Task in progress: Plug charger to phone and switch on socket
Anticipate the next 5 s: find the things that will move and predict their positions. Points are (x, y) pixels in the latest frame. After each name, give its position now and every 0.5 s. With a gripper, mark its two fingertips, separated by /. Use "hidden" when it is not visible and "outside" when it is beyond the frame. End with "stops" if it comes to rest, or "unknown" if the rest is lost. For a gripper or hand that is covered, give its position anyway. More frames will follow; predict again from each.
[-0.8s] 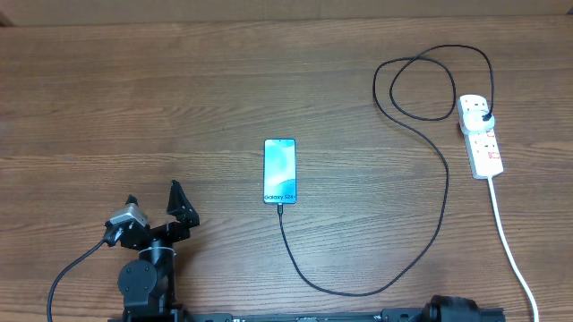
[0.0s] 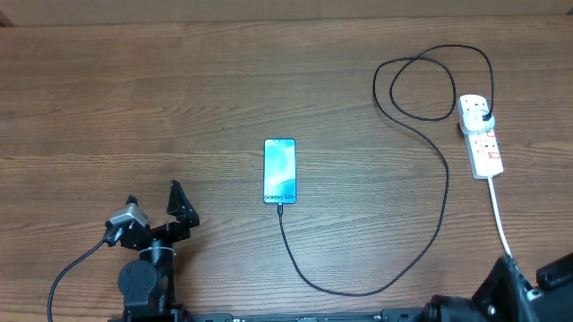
robot's right gripper: (513, 256)/outside (513, 207)/outside (478, 141)/(537, 133) (466, 145)/(520, 141) (468, 144)/(522, 142) (466, 161)/(521, 158) (451, 175)/(502, 170) (436, 172)/(482, 171) (429, 171)/(472, 172) (424, 174)/(468, 175) (422, 176)/(465, 179)

